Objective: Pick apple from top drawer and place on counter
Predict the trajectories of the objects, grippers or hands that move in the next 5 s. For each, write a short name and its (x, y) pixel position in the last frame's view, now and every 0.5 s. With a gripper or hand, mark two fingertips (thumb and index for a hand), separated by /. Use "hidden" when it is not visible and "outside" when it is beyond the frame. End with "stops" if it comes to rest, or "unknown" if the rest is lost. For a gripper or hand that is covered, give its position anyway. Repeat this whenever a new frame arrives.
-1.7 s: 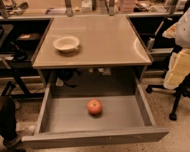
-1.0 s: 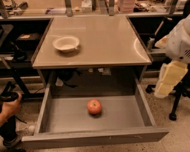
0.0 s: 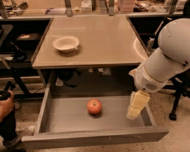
robot gripper: (131, 117)/(129, 74) (122, 115)/(123, 75) (112, 111)/(117, 77) (110, 112)/(116, 79) (107, 113)/(114, 82) (104, 116)/(112, 86) (100, 117)/(109, 87) (97, 117)/(106, 87) (94, 118)/(103, 88) (91, 123)/(100, 92) (90, 119)/(96, 96)
human hand: (0, 98)/(10, 91) (6, 96)/(17, 89) (0, 93)/(10, 86) (0, 90)/(3, 84) (0, 90)/(1, 83) (0, 89)/(0, 84) outside outside outside outside outside

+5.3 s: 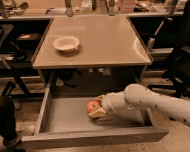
red apple: (94, 107) (93, 107) (93, 105) (96, 95) (98, 84) (101, 74) (103, 66) (107, 52) (108, 43) (105, 42) (104, 42)
robot gripper: (89, 115)/(94, 100) (89, 114)/(94, 99) (89, 113)/(94, 98) (91, 103)/(96, 87) (93, 93)/(99, 76) (95, 83)/(102, 65) (97, 75)/(105, 56) (102, 59)/(109, 43) (104, 49)/(109, 36) (101, 47)/(106, 34) (99, 47)/(105, 35)
human hand: outside outside outside outside outside outside outside (0, 56)/(2, 52) (0, 53)/(8, 50) (1, 61)/(9, 59) outside

